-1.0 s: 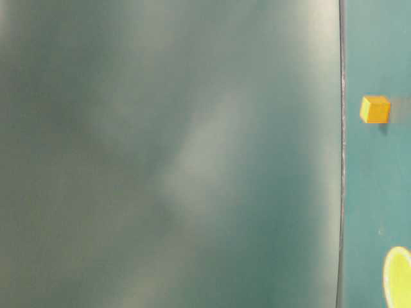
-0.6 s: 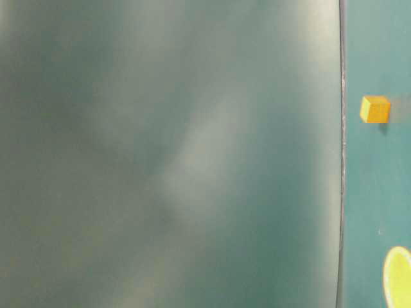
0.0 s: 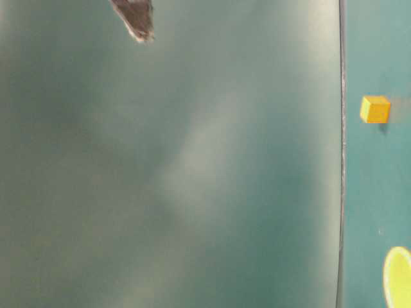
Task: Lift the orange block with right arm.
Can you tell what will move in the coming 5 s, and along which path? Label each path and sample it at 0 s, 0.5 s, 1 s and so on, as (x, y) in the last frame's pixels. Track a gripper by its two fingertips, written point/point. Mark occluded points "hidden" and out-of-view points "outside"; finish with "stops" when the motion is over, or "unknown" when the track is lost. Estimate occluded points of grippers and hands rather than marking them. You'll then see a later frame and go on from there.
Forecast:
orange block: (375, 110) (375, 110) (375, 110) (375, 110) (375, 110) (375, 110) (375, 110) (375, 110) (376, 110) (376, 110) (339, 104)
black and white gripper: (141, 42)/(151, 40) (173, 90)/(183, 88) (220, 138)/(225, 132) (255, 148)/(257, 128) (302, 132)/(299, 111) (331, 130)/(321, 110) (361, 125)/(347, 106) (379, 121)/(364, 103) (382, 119)/(367, 102) (382, 116)/(373, 105) (343, 109)/(337, 99)

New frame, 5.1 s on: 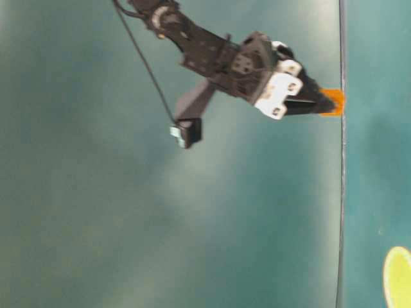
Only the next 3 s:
orange block: (331, 103) (278, 107) (250, 104) (234, 98) (223, 103) (223, 103) (224, 100)
black and white gripper: (335, 108)/(328, 98) (282, 113)/(276, 102) (253, 110)/(246, 98) (237, 104)/(231, 91) (225, 109)/(220, 96) stops

